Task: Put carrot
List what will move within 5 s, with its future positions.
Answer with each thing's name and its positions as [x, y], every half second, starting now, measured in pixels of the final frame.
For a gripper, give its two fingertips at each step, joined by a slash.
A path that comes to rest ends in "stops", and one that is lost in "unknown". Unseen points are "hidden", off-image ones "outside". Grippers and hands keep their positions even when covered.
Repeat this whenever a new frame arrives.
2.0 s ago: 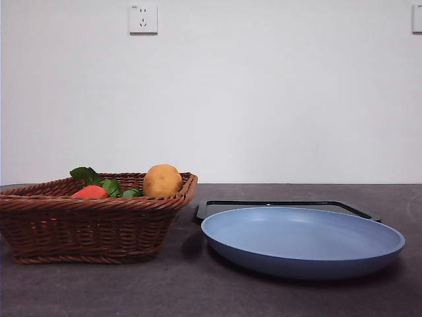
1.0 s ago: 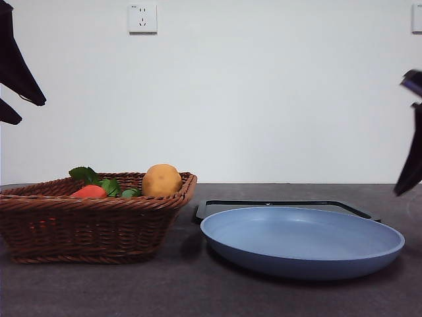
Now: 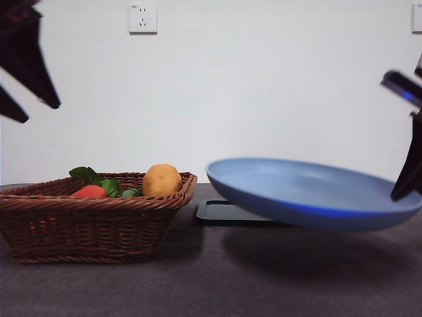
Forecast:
blue plate: [315, 193] [319, 150] [322, 142] [319, 149] [295, 181] [296, 188] [288, 162] [278, 181] [278, 203] stops
toy carrot with green leaves: [82, 197] [81, 199] [79, 192] [112, 118] [249, 85] [275, 156] [302, 144] [289, 172] [289, 195] stops
left gripper: [58, 106]/[26, 120] [101, 182]/[69, 183] [100, 198]/[77, 194] [135, 115]/[111, 112] [275, 77]/[245, 79] [265, 118]/[238, 113] [179, 15]/[164, 9] outside outside outside outside
right gripper: [393, 199]/[401, 207] [399, 157]/[407, 166] [402, 149]/[410, 158] [399, 157]/[407, 165] [380, 185]/[388, 192] [381, 183]/[389, 189] [365, 156]/[372, 160] [332, 174]/[337, 177] [323, 195]/[347, 203] [356, 131]/[365, 134] [368, 55]/[371, 57]

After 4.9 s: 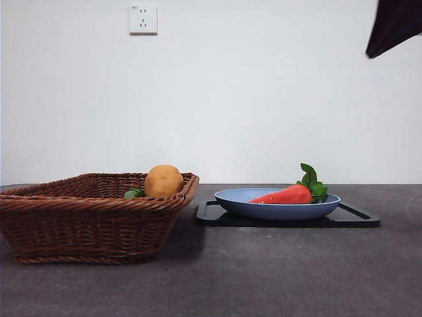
right gripper: [368, 55]/[371, 57] outside outside [417, 48]/[419, 55] [417, 48]/[419, 55] [418, 48]/[420, 55] [418, 48]/[420, 55] outside outside outside outside

